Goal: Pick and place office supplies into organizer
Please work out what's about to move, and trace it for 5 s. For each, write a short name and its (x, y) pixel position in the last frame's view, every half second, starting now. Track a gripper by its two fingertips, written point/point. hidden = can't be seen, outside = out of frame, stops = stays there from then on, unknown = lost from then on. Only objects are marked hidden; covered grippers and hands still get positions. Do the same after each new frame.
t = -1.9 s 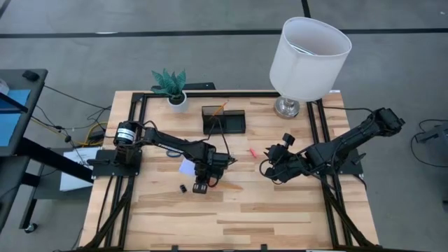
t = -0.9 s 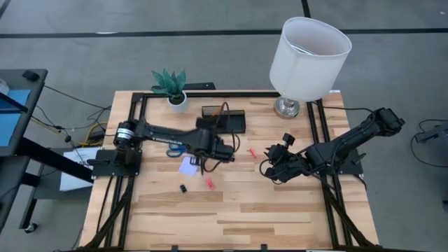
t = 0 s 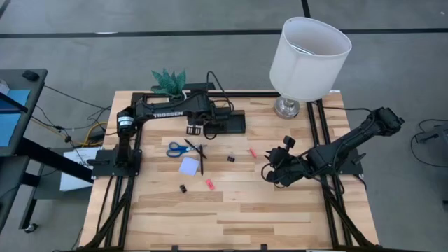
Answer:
robot's left gripper: (192, 110)/(192, 110) (188, 105)/(188, 105) (185, 102)/(185, 102) (180, 105)/(180, 105) (179, 102)/(179, 102) (183, 102)/(183, 102) (184, 104)/(184, 104) (186, 101)/(185, 102) (188, 102)/(188, 103) (191, 99)/(187, 105) (187, 89)/(186, 97)

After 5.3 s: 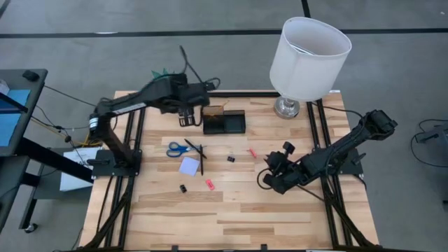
robot's left gripper: (186, 95)/(189, 103) (189, 98)/(193, 107) (165, 114)/(166, 124) (150, 119)/(149, 130) (147, 125)/(146, 136) (146, 129)/(144, 140) (153, 127)/(152, 137) (162, 127)/(162, 137) (170, 128)/(169, 137) (175, 123)/(174, 132) (180, 127)/(178, 135)
robot's right gripper: (264, 159)/(266, 156) (251, 148)/(253, 146) (232, 143)/(234, 140) (205, 145)/(208, 143) (199, 142)/(203, 139) (211, 142)/(219, 138) (237, 136)/(244, 131) (261, 127)/(267, 121) (268, 111)/(273, 104) (280, 116)/(284, 108) (291, 123)/(295, 116)

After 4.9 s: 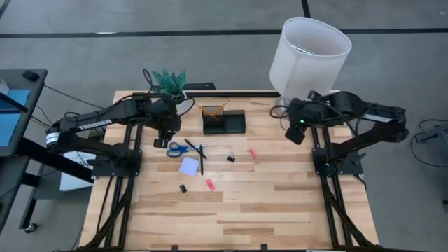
robot's left gripper: (178, 125)/(177, 133) (181, 131)/(178, 138) (186, 129)/(183, 136) (186, 130)/(183, 137) (188, 133)/(184, 139) (188, 132)/(185, 139) (188, 133)/(184, 139) (189, 135)/(185, 141) stops
robot's right gripper: (290, 121)/(294, 114) (288, 131)/(292, 123) (286, 133)/(290, 126) stops

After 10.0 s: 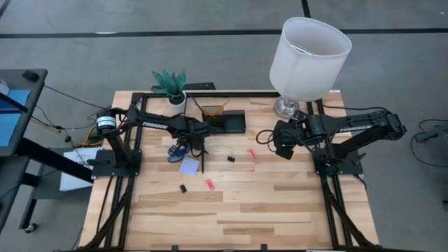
black pen: (197, 144) (197, 144) (197, 144) (196, 143) (196, 140) (195, 138) (195, 136) (195, 134) hidden hidden hidden
black pen: (202, 157) (202, 157) (202, 157) (202, 156) (200, 153) (200, 151) (202, 147) (204, 144) stops
robot's left gripper: (188, 140)/(187, 141) (188, 140)/(188, 141) (187, 140)/(187, 141) (186, 138)/(186, 139) (184, 137)/(183, 138) (181, 132)/(180, 133) (177, 129)/(176, 129) (170, 127)/(169, 128) (176, 115)/(175, 116) (190, 96)/(189, 97) (194, 98)/(194, 99)

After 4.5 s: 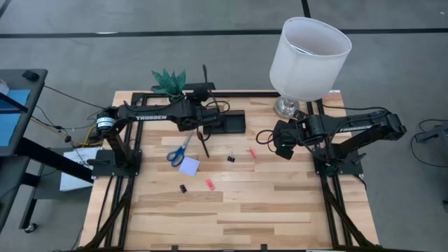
robot's left gripper: (190, 96)/(189, 97) (194, 98)/(194, 99) (196, 99)/(195, 99) (194, 98)/(194, 98) (198, 90)/(197, 91) (198, 94)/(197, 94) (197, 94)/(196, 95) (197, 92)/(195, 94) (189, 103)/(188, 106) (190, 116)/(190, 120) (182, 129)/(183, 132)
robot's right gripper: (282, 137)/(285, 129) (282, 139)/(285, 131) (281, 142)/(284, 133) (282, 142)/(285, 133) (281, 142)/(284, 133) (281, 142)/(284, 133) (281, 142)/(284, 133) (281, 142)/(284, 133) (276, 142)/(280, 134) (255, 141)/(260, 134) (234, 143)/(241, 137)

